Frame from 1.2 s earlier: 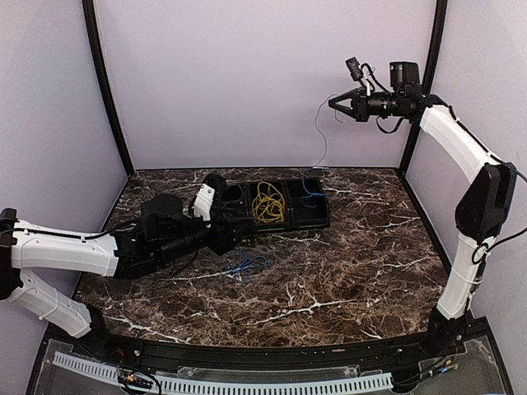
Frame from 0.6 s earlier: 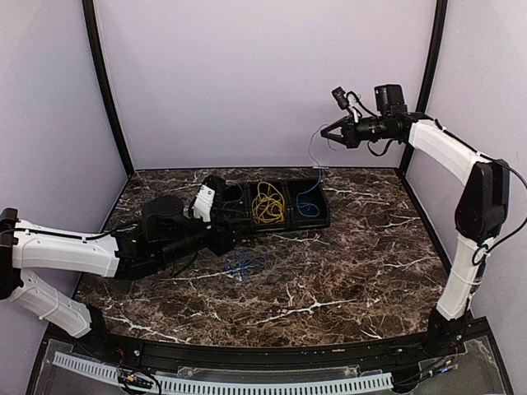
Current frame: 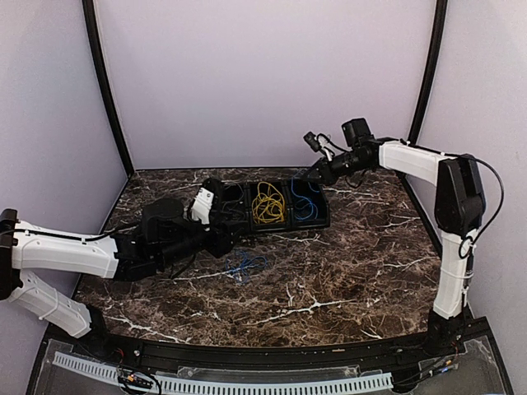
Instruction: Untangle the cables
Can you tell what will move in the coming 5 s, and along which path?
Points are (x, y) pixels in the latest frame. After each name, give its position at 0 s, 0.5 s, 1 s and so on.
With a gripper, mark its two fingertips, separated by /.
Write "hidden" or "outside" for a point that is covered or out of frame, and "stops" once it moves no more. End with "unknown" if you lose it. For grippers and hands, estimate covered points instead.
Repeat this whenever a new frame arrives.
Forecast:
thin blue cable: (245, 266) (245, 266) (245, 266) (245, 266) (245, 266) (244, 264) (243, 250) (240, 232) (243, 228) (249, 221) (254, 206)
robot's left gripper: (232, 216)/(247, 224) (225, 215)/(241, 223) (207, 229)/(228, 236) (203, 251)/(218, 253) (211, 260)/(225, 258) (212, 261)/(227, 259) (203, 246)/(218, 246) (220, 247)/(232, 254) (232, 245)/(241, 252) (225, 239)/(226, 239) (181, 227)/(182, 227)
robot's right gripper: (303, 178)/(303, 178) (301, 201)/(305, 199) (310, 158)/(325, 146) (309, 203)/(315, 189) (272, 267)/(270, 251) (255, 266)/(255, 265) (255, 236)/(255, 236) (256, 223)/(256, 223) (256, 218)/(256, 217) (279, 196)/(279, 196) (326, 180)/(326, 179)

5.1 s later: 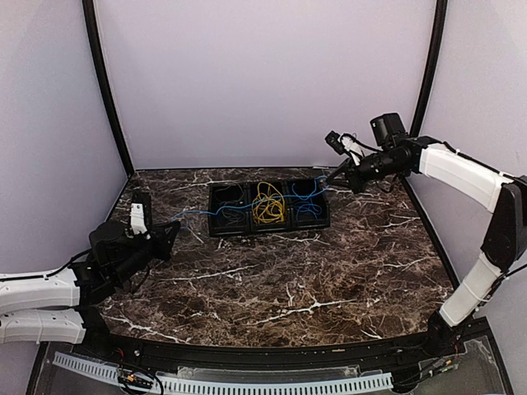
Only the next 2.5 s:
thin blue cable: (255, 202) (270, 184) (289, 175) (299, 186) (304, 198) (306, 205)
robot's left gripper: (178, 223)/(179, 223) (212, 167)/(213, 167) (266, 147)/(267, 147) (288, 157)/(289, 157) (305, 177)/(306, 177) (301, 185)/(312, 183)
robot's right gripper: (328, 181)/(328, 181) (323, 182)/(323, 182) (313, 181)/(313, 181) (314, 189)/(319, 186) (338, 183)/(344, 179) (341, 182)/(347, 178)

